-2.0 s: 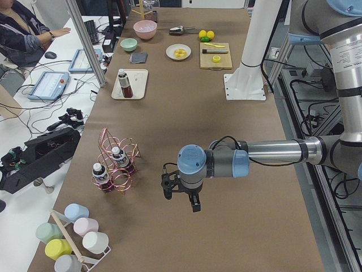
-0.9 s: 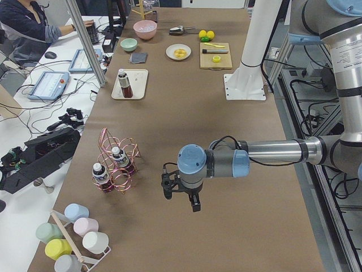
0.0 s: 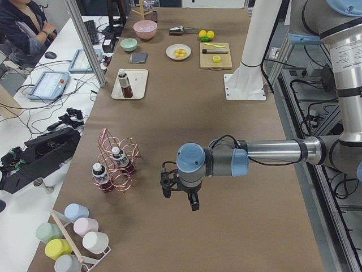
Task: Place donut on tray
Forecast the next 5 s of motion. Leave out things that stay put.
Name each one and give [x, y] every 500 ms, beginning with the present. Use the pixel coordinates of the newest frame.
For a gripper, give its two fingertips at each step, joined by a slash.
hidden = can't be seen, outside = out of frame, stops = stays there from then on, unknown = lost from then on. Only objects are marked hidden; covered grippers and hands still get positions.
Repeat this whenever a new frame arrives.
white plate: [178, 52] [178, 52] [178, 52] [178, 52] [178, 52] [178, 52] [178, 53] [178, 54] [169, 53] [156, 55] [135, 65]
yellow donut: [180, 53] [180, 53] [180, 53] [180, 53] [180, 53] [180, 53] [180, 54] [179, 55] [171, 55] [158, 57] [136, 67]
left gripper: outside outside outside [179, 15]/[179, 13] [178, 30]/[179, 28] [178, 42]/[180, 40] [180, 45]/[182, 43] [182, 47]/[184, 46] [175, 47]/[176, 45] [163, 50]/[164, 48] [145, 60]/[146, 58]

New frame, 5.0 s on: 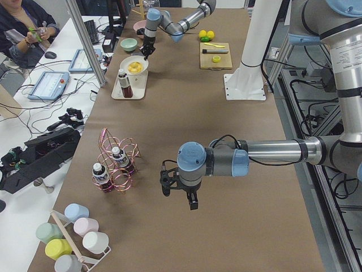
white plate: [134, 65] [132, 70] [131, 75] stops
yellow donut: [135, 67] [133, 72] [131, 77] stops
left gripper: [145, 60]/[146, 58] [142, 61]/[147, 59] [139, 62]/[148, 60] [146, 51]/[155, 49] [159, 33]/[165, 31] [171, 16]/[176, 12] outside outside outside outside outside

